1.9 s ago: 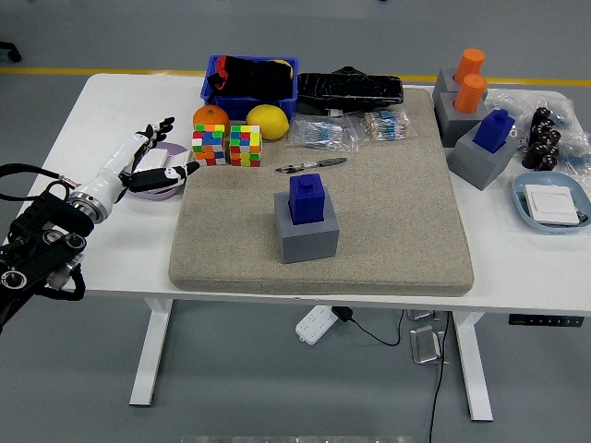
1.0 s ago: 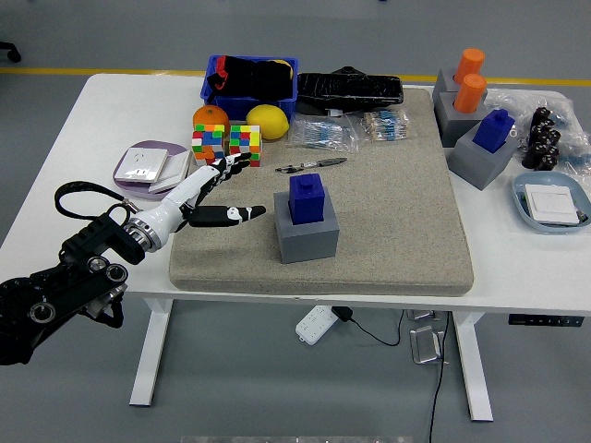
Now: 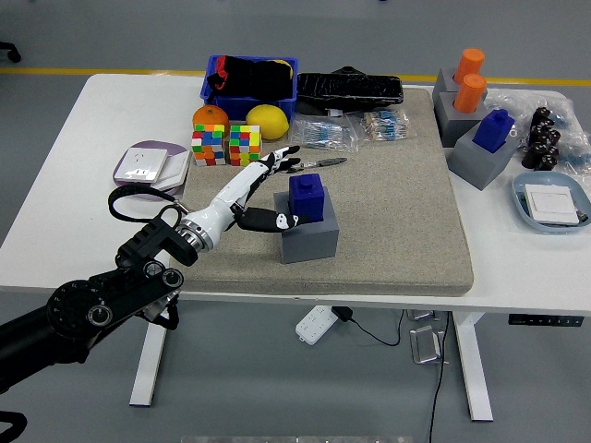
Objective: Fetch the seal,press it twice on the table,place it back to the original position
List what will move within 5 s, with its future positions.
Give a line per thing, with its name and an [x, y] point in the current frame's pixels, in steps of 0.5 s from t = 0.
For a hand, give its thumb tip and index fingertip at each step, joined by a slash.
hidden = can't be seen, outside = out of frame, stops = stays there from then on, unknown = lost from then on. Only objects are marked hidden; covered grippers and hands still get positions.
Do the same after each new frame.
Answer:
blue square seal: [307, 198] [307, 198] [307, 199] [306, 197] [302, 176] [235, 159] [209, 193] [214, 171] [269, 167] [298, 187] [307, 192]
black and white robot hand: [307, 220]/[298, 148] [318, 221]/[307, 154] [312, 221]/[306, 160] [311, 212]/[304, 158] [307, 191]/[299, 136] [238, 174]/[225, 121] [216, 208]/[200, 166] [221, 188]/[203, 144] [274, 187]/[265, 135] [302, 207]/[301, 154] [312, 213]/[310, 159]

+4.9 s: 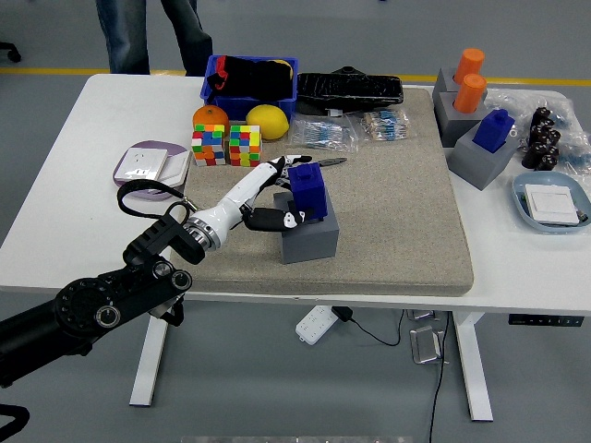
black and white robot hand: [312, 212]/[310, 159] [310, 215]/[309, 161] [309, 216]/[309, 164] [309, 218]/[311, 166] [308, 218]/[310, 166] [308, 218]/[312, 165] [312, 217]/[319, 164] [311, 217]/[321, 164] [308, 219]/[319, 167] stops

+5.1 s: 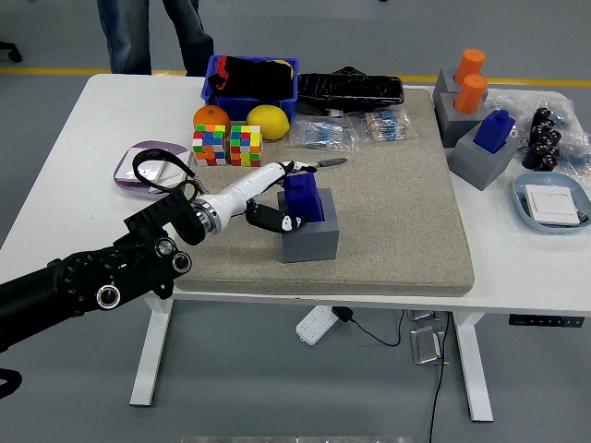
black and white robot hand: [306, 220]/[315, 170] [304, 219]/[312, 170] [306, 221]/[314, 169] [307, 224]/[316, 164] [292, 197]/[295, 138] [235, 118]/[218, 62] [139, 70]/[103, 28] [103, 59]/[64, 21] [94, 57]/[55, 20] [96, 60]/[58, 23] [98, 63]/[61, 26]

